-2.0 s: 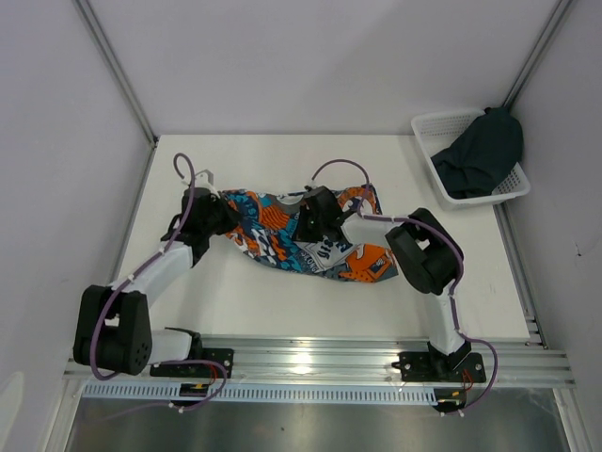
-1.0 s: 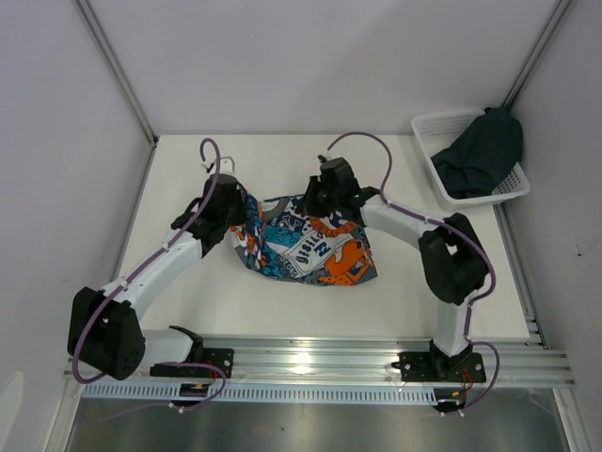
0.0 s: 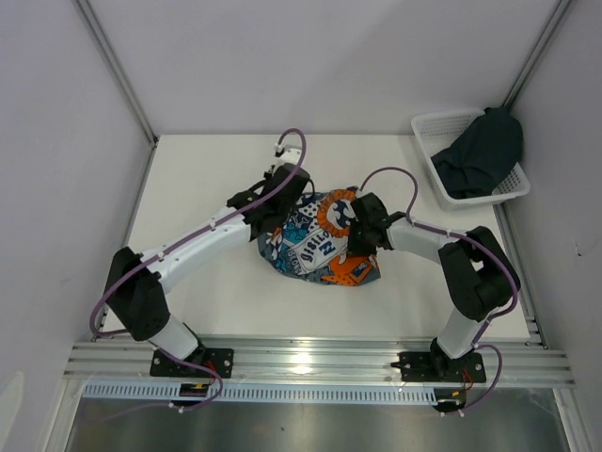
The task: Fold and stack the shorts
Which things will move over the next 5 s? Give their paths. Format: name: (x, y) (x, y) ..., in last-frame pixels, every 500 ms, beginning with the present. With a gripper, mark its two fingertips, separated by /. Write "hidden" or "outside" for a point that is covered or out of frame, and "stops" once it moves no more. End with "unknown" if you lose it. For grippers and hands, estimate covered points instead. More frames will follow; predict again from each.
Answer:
orange and blue patterned shorts: (318, 239) (322, 237) (335, 238) (329, 240) (314, 243) (312, 245) (317, 245) stops
robot's left gripper: (279, 196)/(280, 197) (301, 205)/(302, 206) (319, 207)/(320, 207) (328, 212)/(329, 212) (303, 219)/(304, 219) (305, 212)/(306, 212) (302, 206)/(303, 206) (317, 218)/(318, 218) (320, 227)/(340, 240) (284, 187)/(314, 191) (284, 222)/(309, 224)
robot's right gripper: (349, 254)/(349, 254) (345, 256)/(345, 256) (362, 240)/(362, 240) (359, 250)/(359, 250) (326, 261)/(326, 261) (338, 248)/(338, 248) (343, 250)/(343, 250) (341, 248)/(341, 248) (342, 248)/(342, 248) (347, 249)/(351, 251) (339, 232)/(355, 242)

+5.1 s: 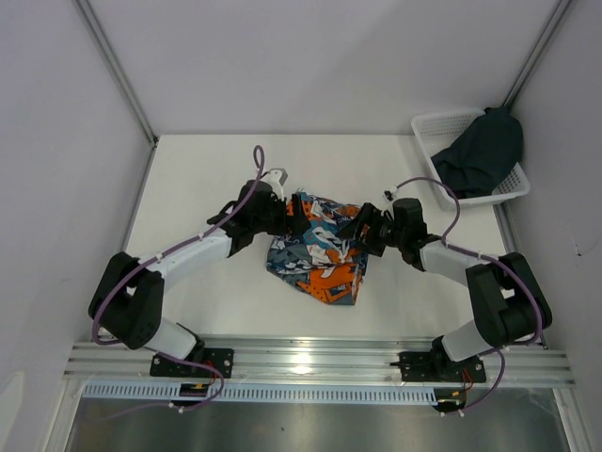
orange and blue patterned shorts: (319, 248) (319, 248) (319, 248) (317, 246) (315, 249) (317, 249) (330, 248) (335, 246) stops
robot's left gripper: (285, 222)/(309, 224) (285, 230)/(308, 233) (297, 237)/(315, 243) (314, 243)/(328, 251) (329, 258)/(340, 267) (299, 228)/(316, 236) (296, 229)/(314, 235) (304, 228)/(322, 233) (298, 208)/(318, 211) (301, 188)/(321, 195) (301, 190)/(320, 197)
robot's right gripper: (337, 234)/(353, 244) (338, 241)/(355, 253) (333, 245)/(347, 255) (324, 238)/(337, 246) (326, 247)/(330, 249) (327, 233)/(327, 233) (341, 234)/(341, 234) (342, 240)/(356, 244) (346, 234)/(371, 242) (321, 266)/(343, 289) (335, 258)/(347, 286)

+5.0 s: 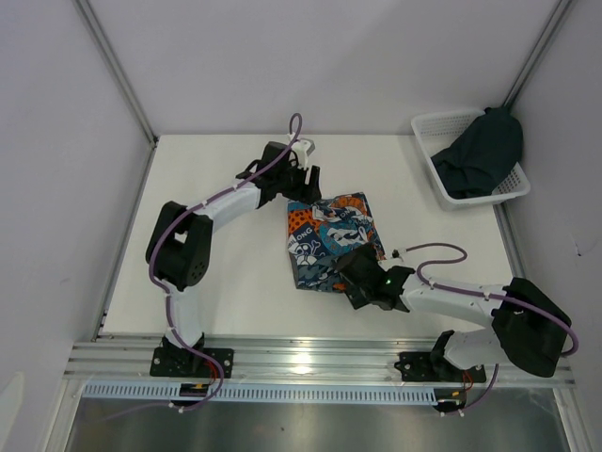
orange and blue patterned shorts: (336, 246) (337, 238) (337, 231) (339, 224) (339, 224) (339, 228) (325, 238) (301, 252) (273, 253) (266, 250) (265, 247)
robot's left gripper: (301, 190)/(320, 197) (300, 191)/(319, 198) (296, 199)/(315, 206) (298, 195)/(320, 202) (301, 205)/(323, 211) (309, 213)/(313, 213) (290, 239)/(290, 239) (255, 253)/(275, 249) (208, 239)/(237, 224) (201, 232)/(231, 217) (200, 232)/(230, 217)
robot's right gripper: (335, 260)/(347, 288) (343, 260)/(349, 274) (373, 247)/(373, 247) (351, 236)/(380, 237) (350, 234)/(379, 240) (361, 243)/(385, 253) (366, 246)/(366, 246) (340, 257)/(340, 257) (309, 264)/(309, 264) (305, 249)/(328, 247) (295, 245)/(318, 245)

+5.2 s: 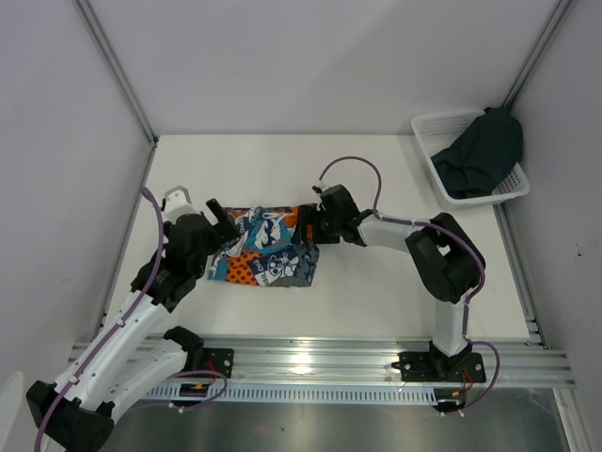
orange and blue patterned shorts: (264, 247) (242, 257) (205, 276) (179, 279) stops
dark green shorts: (482, 156) (482, 156) (482, 156) (482, 156) (482, 156) (482, 156) (482, 156) (482, 156) (474, 147) (452, 128) (403, 153)
robot's left gripper: (200, 231)/(230, 217) (201, 231)/(232, 217) (201, 231)/(231, 217) (199, 229)/(228, 216) (194, 227)/(223, 214) (203, 229)/(231, 218) (208, 231)/(236, 221) (216, 234)/(243, 226) (219, 235)/(246, 227) (220, 234)/(248, 227) (208, 225)/(236, 216)
robot's right gripper: (293, 241)/(314, 240) (288, 250)/(288, 250) (243, 269)/(243, 269) (213, 276)/(217, 275) (240, 250)/(262, 247) (395, 157)/(422, 173) (458, 156)/(476, 179) (451, 155)/(461, 172) (457, 137)/(457, 137) (495, 39)/(495, 39) (430, 54)/(430, 54)

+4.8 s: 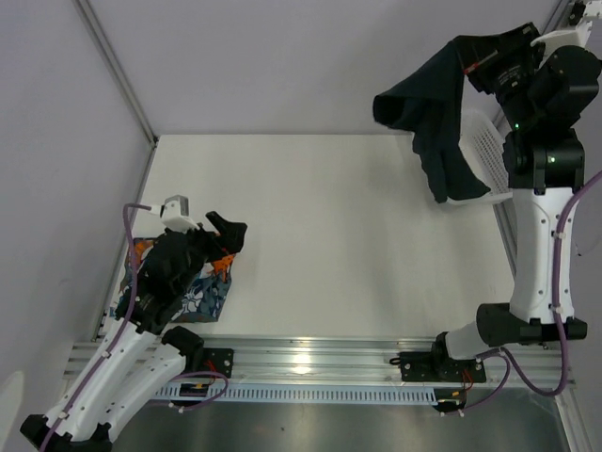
dark green shorts: (435, 115) (371, 191) (303, 266) (311, 293) (312, 296) (312, 296) (311, 293) (303, 275) (296, 267) stops
robot's left gripper: (215, 232)/(243, 223) (203, 225)/(232, 216) (187, 226)/(217, 213) (224, 246)/(251, 236) (256, 256)/(278, 253) (272, 274)/(293, 272) (278, 273)/(294, 270) (280, 237)/(280, 237) (259, 201)/(259, 201) (255, 203)/(255, 203) (250, 203)/(250, 203)
robot's right gripper: (461, 37)/(461, 37) (378, 84)/(378, 84) (338, 166)/(338, 166) (360, 239)/(382, 241) (368, 254)/(395, 258) (373, 257)/(395, 260) (375, 255)/(391, 258) (382, 256)/(383, 257) (364, 258)/(391, 261) (361, 229)/(381, 227) (362, 231)/(375, 227)

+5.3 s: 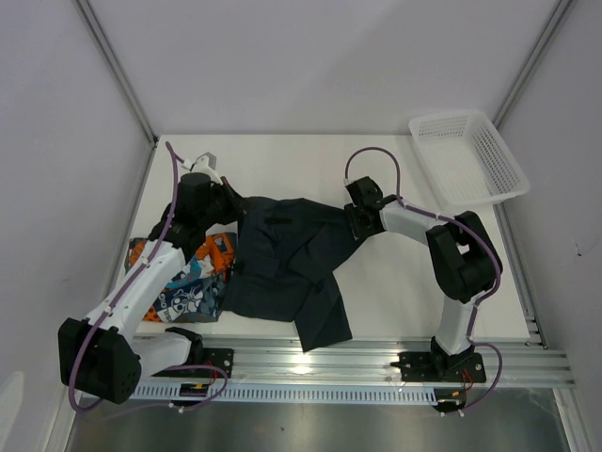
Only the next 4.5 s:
dark green shorts: (292, 265) (290, 254) (288, 239) (290, 213) (283, 213) (273, 248) (289, 237) (298, 221) stops
robot's left gripper: (250, 203)/(250, 203) (250, 202)/(250, 202) (237, 186)/(237, 186) (211, 137)/(211, 137) (184, 148)/(184, 148) (196, 130)/(196, 130) (236, 140)/(236, 140) (242, 131)/(254, 114) (210, 137)/(230, 120) (211, 213)/(230, 194)
robot's right gripper: (360, 235)/(373, 230) (357, 228)/(359, 227) (368, 214)/(368, 214) (399, 185)/(399, 185) (437, 213)/(437, 213) (436, 206)/(436, 206) (396, 192)/(396, 192) (395, 147)/(414, 161) (325, 197)/(341, 197) (279, 295)/(291, 286)

